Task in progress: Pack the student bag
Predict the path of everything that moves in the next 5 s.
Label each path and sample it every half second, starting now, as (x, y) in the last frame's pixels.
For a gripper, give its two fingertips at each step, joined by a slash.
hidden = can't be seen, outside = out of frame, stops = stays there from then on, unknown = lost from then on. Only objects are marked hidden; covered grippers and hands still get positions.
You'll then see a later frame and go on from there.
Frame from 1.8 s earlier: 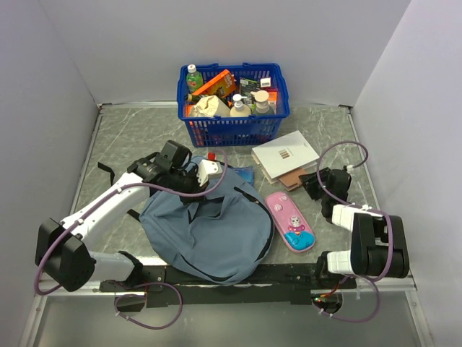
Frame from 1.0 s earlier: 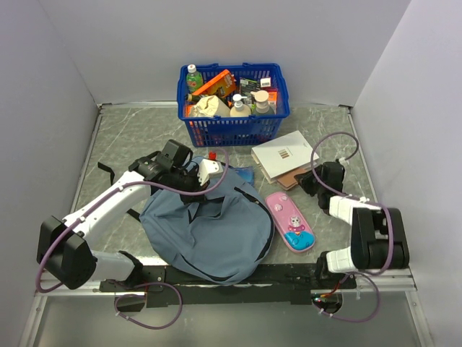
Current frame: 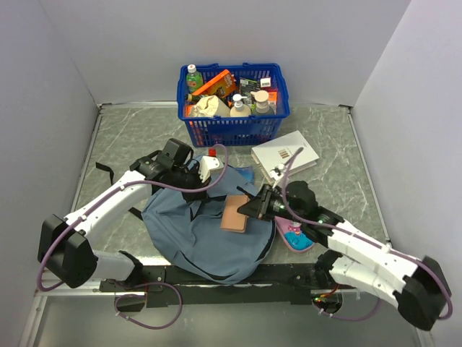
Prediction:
brown leather wallet: (235, 213) (225, 209) (215, 205) (206, 204) (203, 208) (204, 209) (204, 209) (205, 210) (206, 210) hidden hidden
robot's left gripper: (207, 198)/(207, 198) (207, 198)/(207, 198) (206, 195)/(206, 195) (203, 197)/(203, 197) (202, 204)/(202, 204) (203, 205)/(203, 205) (204, 206)/(204, 206) (206, 205)/(206, 205) (205, 199)/(208, 208) (195, 201)/(193, 217) (200, 217)/(194, 230)
robot's right gripper: (239, 209)/(240, 209) (220, 206)/(221, 207) (216, 195)/(218, 196) (206, 192)/(208, 193) (195, 197)/(202, 199) (204, 196)/(209, 197) (206, 199)/(206, 199) (207, 204)/(217, 202) (211, 226)/(222, 218) (209, 240)/(221, 231) (217, 238)/(229, 230)

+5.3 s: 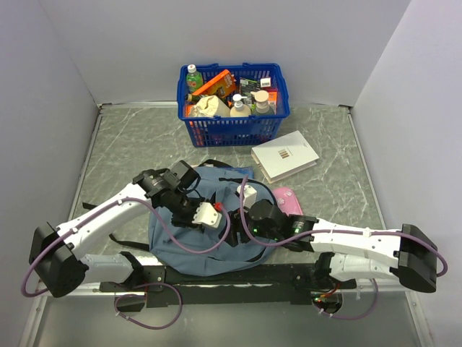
robot's left gripper: (199, 217)/(194, 229) (199, 226)/(196, 233) (200, 228)/(200, 228) (208, 202)/(208, 202) (208, 206)/(208, 206) (208, 207)/(208, 207) (211, 207)/(211, 207) (217, 195)/(217, 195) (212, 176)/(212, 176) (205, 149)/(212, 158) (170, 177)/(184, 190)
robot's right gripper: (219, 236)/(231, 228) (220, 234)/(232, 227) (222, 233)/(234, 226) (229, 224)/(241, 217) (210, 230)/(225, 223) (207, 227)/(222, 221) (214, 225)/(214, 225) (219, 239)/(219, 239) (220, 242)/(220, 242) (207, 240)/(221, 228) (254, 192)/(275, 188)

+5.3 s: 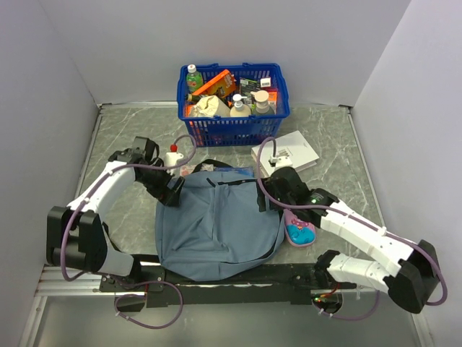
blue fabric backpack: (217, 225) (218, 225) (200, 193) (189, 198) (179, 213) stops
robot's left gripper: (164, 193)/(179, 206) (168, 199)/(175, 206) (170, 147)/(170, 147) (157, 151)/(171, 159) (190, 167)/(198, 181) (206, 205)/(212, 219) (187, 171)/(198, 181) (187, 184)/(196, 195) (188, 187)/(192, 191) (188, 185)/(188, 185) (187, 186)/(187, 186)
robot's right gripper: (258, 201)/(279, 196) (269, 202)/(275, 201) (257, 193)/(257, 193) (215, 235)/(227, 228) (231, 208)/(242, 203) (238, 218)/(242, 216) (238, 196)/(246, 193) (224, 187)/(231, 181) (217, 199)/(224, 191) (211, 197)/(216, 189) (210, 194)/(212, 191)

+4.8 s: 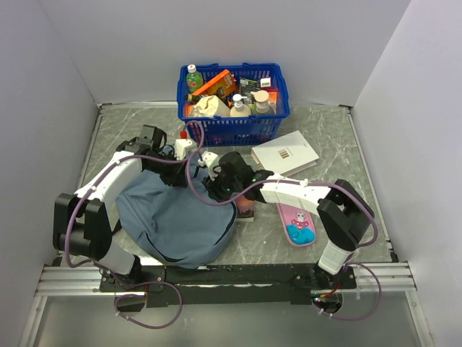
robot's right gripper: (210, 196)/(215, 188) (211, 192)/(211, 192) (214, 190)/(214, 190) (214, 186)/(214, 186) (233, 196)/(233, 196) (230, 205)/(236, 200) (211, 190)/(219, 183) (213, 196)/(220, 190) (211, 196)/(213, 195) (216, 188)/(216, 188) (226, 194)/(226, 194)

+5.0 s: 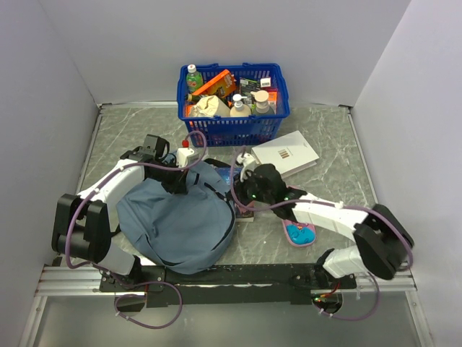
robot's left gripper: (187, 193)/(187, 193) (189, 191)/(189, 191) (181, 183)/(188, 187) (216, 178)/(213, 200) (232, 193)/(221, 210) (233, 203)/(224, 214) (231, 201)/(231, 201) (224, 178)/(224, 178) (203, 169)/(203, 169) (196, 154)/(199, 175) (231, 183)/(219, 204)
robot's right gripper: (226, 194)/(226, 194) (236, 202)/(236, 202) (236, 215)/(236, 215) (236, 211)/(236, 211) (236, 210)/(236, 210) (236, 210)/(236, 210) (236, 209)/(236, 209) (234, 215)/(234, 215) (230, 217)/(230, 217) (223, 216)/(223, 216) (225, 218)/(225, 218)

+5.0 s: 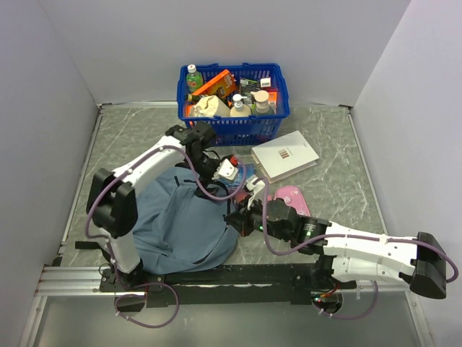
blue fabric backpack: (180, 218) (180, 220) (181, 217) (180, 209) (183, 207) (186, 208) (187, 208) (183, 211) (179, 214) stops
robot's left gripper: (229, 182)/(218, 203) (241, 193)/(226, 209) (225, 199)/(225, 199) (210, 172)/(210, 172) (214, 161)/(214, 161) (218, 163)/(218, 163) (223, 164)/(223, 164) (218, 170)/(222, 182) (209, 178)/(219, 194) (211, 184)/(226, 198) (213, 197)/(226, 208)
robot's right gripper: (224, 217)/(224, 217) (226, 219)/(226, 219) (224, 211)/(224, 211) (224, 198)/(224, 198) (219, 220)/(219, 220) (208, 234)/(208, 234) (194, 249)/(198, 243) (218, 227)/(234, 211) (239, 211)/(254, 205) (233, 209)/(243, 206) (237, 211)/(241, 210)

